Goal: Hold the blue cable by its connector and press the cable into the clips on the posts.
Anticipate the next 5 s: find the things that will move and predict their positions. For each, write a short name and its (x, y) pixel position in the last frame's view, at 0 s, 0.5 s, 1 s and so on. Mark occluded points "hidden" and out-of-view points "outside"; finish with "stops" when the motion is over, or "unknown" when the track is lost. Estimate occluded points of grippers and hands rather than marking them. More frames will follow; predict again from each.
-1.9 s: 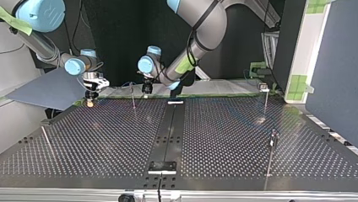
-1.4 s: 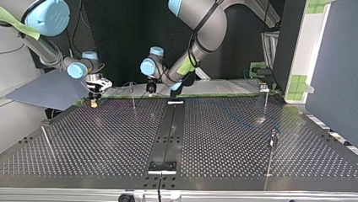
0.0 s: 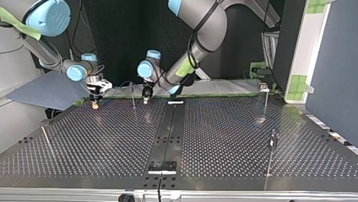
blue cable: (190, 102) (192, 99) (194, 92) (195, 86) (195, 84) (195, 86) (196, 88) (196, 90) (196, 89) stops
robot's left gripper: (147, 101) (150, 96) (148, 95) (148, 83) (137, 82) (141, 82) (139, 80) (136, 82) stops

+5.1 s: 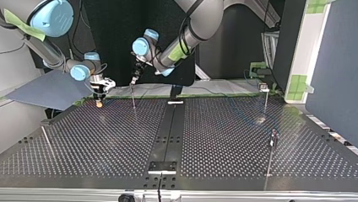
robot's left gripper: (135, 81) (137, 81) (140, 77) (141, 71) (142, 67) (137, 72) (146, 78) (152, 79) (151, 82) (159, 75) (159, 71)
robot's right gripper: (102, 103) (103, 99) (106, 91) (106, 88) (108, 87) stops

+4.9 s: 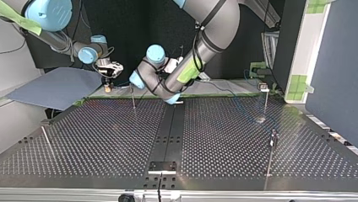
blue cable: (201, 82) (201, 82) (201, 82) (201, 82) (201, 82) (200, 83) (199, 83) (198, 80) (198, 77) (197, 75) (195, 76)
robot's left gripper: (159, 71) (160, 69) (155, 77) (156, 79) (161, 76) (164, 75) (165, 73) (162, 73) (162, 72) (158, 74) (154, 70)
robot's right gripper: (110, 88) (111, 88) (111, 89) (111, 89) (112, 89) (112, 89) (112, 89) (112, 89) (110, 89) (108, 89) (102, 91)

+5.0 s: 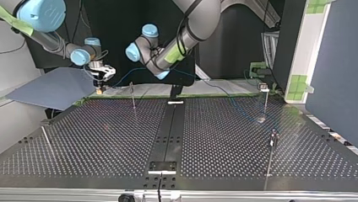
blue cable: (195, 76) (195, 79) (196, 83) (196, 85) (196, 86) (196, 87) (196, 88) (196, 88) (196, 89) (196, 92) (195, 94)
robot's left gripper: (154, 70) (148, 78) (145, 84) (145, 87) (146, 89) (146, 91) (147, 90) (147, 94) (148, 93) (150, 95) (150, 96)
robot's right gripper: (102, 91) (98, 92) (97, 93) (97, 93) (98, 93) (98, 93) (98, 93) (98, 93) (99, 93) (98, 93) (97, 96)

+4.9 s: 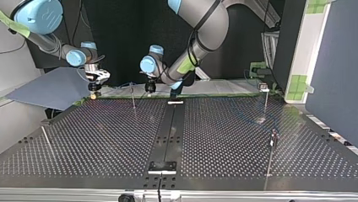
blue cable: (195, 93) (194, 96) (192, 100) (191, 105) (189, 108) (190, 107) (190, 104) (190, 99) (190, 93) (190, 90) (190, 90)
robot's left gripper: (150, 96) (150, 97) (151, 98) (152, 101) (151, 102) (153, 102) (151, 97) (143, 95) (144, 90) (142, 84) (137, 82)
robot's right gripper: (97, 95) (95, 98) (95, 99) (86, 105) stops

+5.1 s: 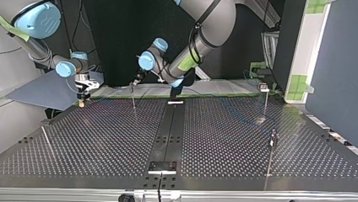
robot's left gripper: (137, 82) (137, 82) (137, 82) (137, 83) (140, 90) (142, 89) (145, 86) (147, 80) (152, 75) (163, 72) (173, 69)
robot's right gripper: (86, 103) (86, 103) (86, 103) (86, 103) (87, 103) (89, 103) (91, 103) (92, 103) stops

